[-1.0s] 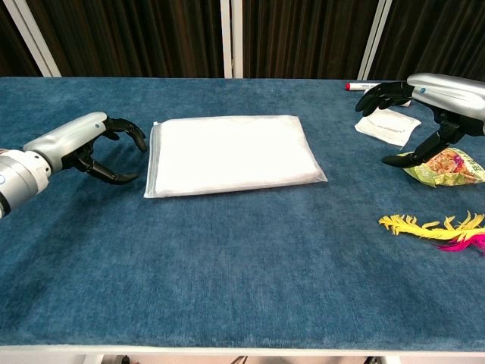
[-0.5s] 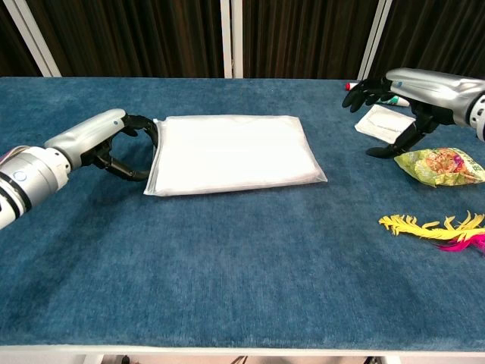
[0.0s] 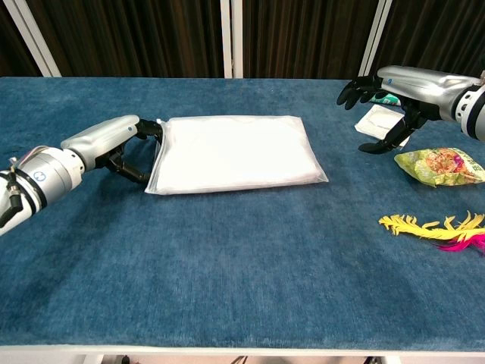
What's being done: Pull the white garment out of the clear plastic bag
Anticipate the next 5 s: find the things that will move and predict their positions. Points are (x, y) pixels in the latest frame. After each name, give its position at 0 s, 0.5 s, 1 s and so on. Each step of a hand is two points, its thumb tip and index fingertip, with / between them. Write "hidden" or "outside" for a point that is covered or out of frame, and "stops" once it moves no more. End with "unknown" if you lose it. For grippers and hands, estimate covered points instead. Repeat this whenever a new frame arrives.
white garment: (236, 154) (241, 153) (242, 154) (229, 160) (235, 166) (236, 167) (241, 167) (242, 168) (231, 171) (183, 169) (158, 166)
clear plastic bag: (236, 155) (241, 153) (242, 154) (230, 160) (236, 166) (237, 167) (241, 167) (247, 168) (272, 166) (331, 155) (373, 155)
left robot hand: (156, 180)/(164, 148) (161, 179)/(170, 147) (162, 179)/(170, 149) (150, 179)/(154, 156) (155, 184)/(156, 168) (157, 184)/(158, 170) (163, 184)/(164, 171) (159, 181)/(160, 169) (125, 167)/(129, 156) (70, 152)/(76, 140) (36, 140)/(42, 129)
right robot hand: (359, 148)/(346, 108) (360, 148)/(348, 110) (358, 140)/(347, 107) (348, 153)/(336, 128) (333, 182)/(333, 166) (331, 186)/(333, 177) (328, 183)/(331, 175) (336, 172)/(337, 165) (374, 158)/(374, 150) (434, 149)/(433, 141) outside

